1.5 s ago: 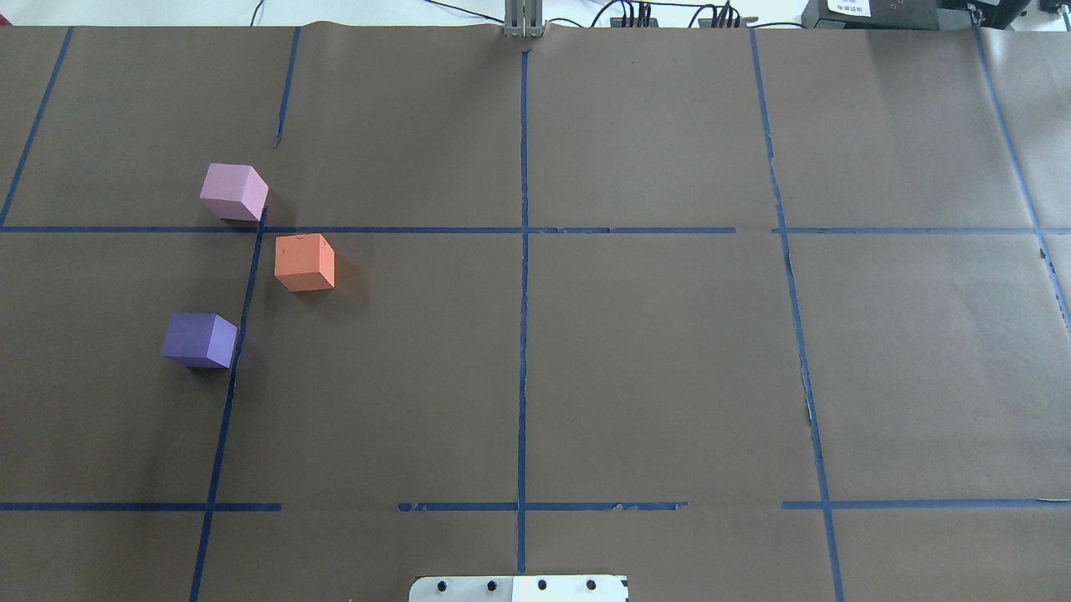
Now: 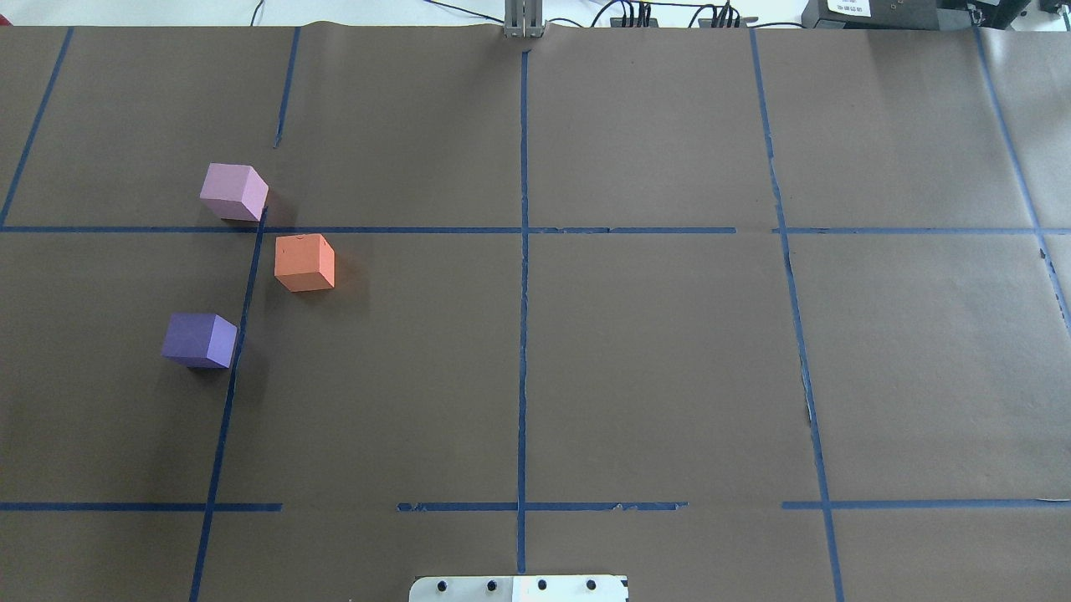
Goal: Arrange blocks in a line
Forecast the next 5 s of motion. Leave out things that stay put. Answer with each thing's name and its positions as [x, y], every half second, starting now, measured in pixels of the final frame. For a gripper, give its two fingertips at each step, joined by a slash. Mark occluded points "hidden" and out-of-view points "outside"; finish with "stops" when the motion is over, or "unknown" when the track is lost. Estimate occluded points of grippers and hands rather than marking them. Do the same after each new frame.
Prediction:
robot's left gripper: outside outside outside/[42, 201] [126, 209]/[192, 209] [216, 236]/[280, 234] [247, 243]/[308, 241] [260, 252]/[320, 247] [269, 256]/[329, 249] [274, 256]/[333, 247] [271, 260]/[329, 252] [280, 273]/[334, 266]

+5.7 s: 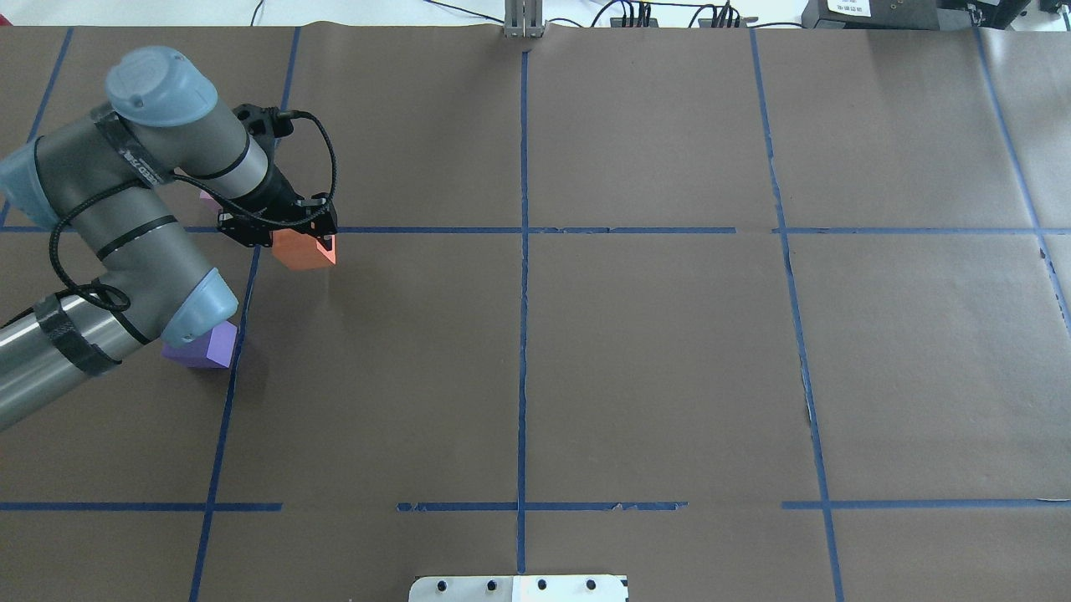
orange block: [303, 242] [232, 206] [213, 223] [195, 239] [201, 251] [208, 257] [213, 261] stops
robot's left gripper: [285, 251]/[324, 246] [206, 215]/[248, 213] [166, 238]/[207, 241] [171, 246]/[210, 249] [183, 256]/[221, 260] [191, 262]/[229, 266] [196, 267]/[233, 270] [197, 270]/[234, 273] [186, 266]/[243, 271] [186, 261]/[243, 266] [178, 249]/[237, 254]

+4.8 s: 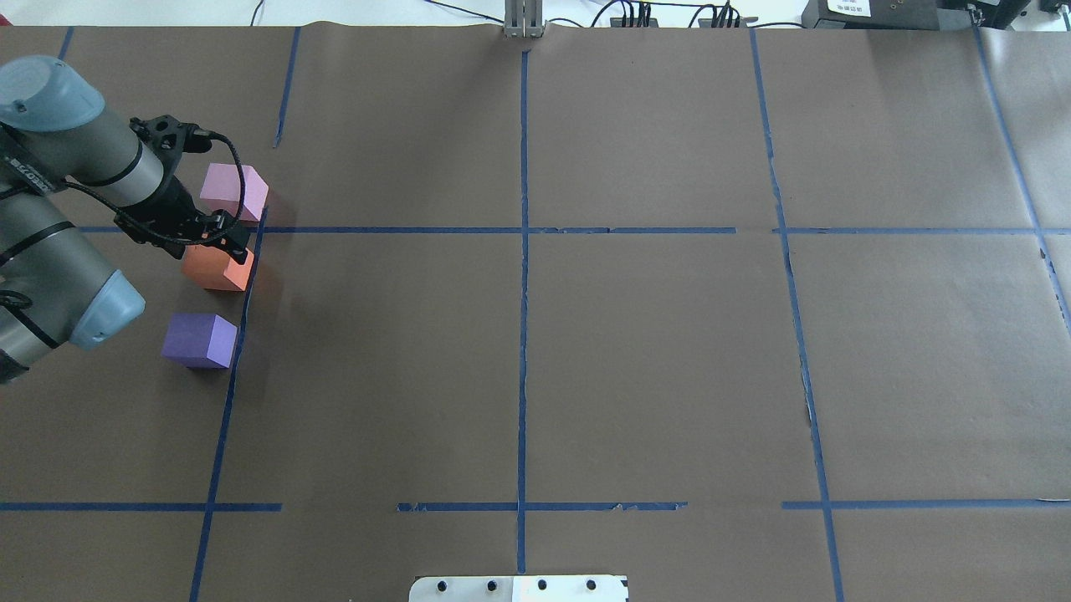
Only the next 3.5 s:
robot's left gripper: [184, 254]/[241, 260] [169, 239]/[229, 244] [80, 198]/[143, 207] outside outside outside outside outside

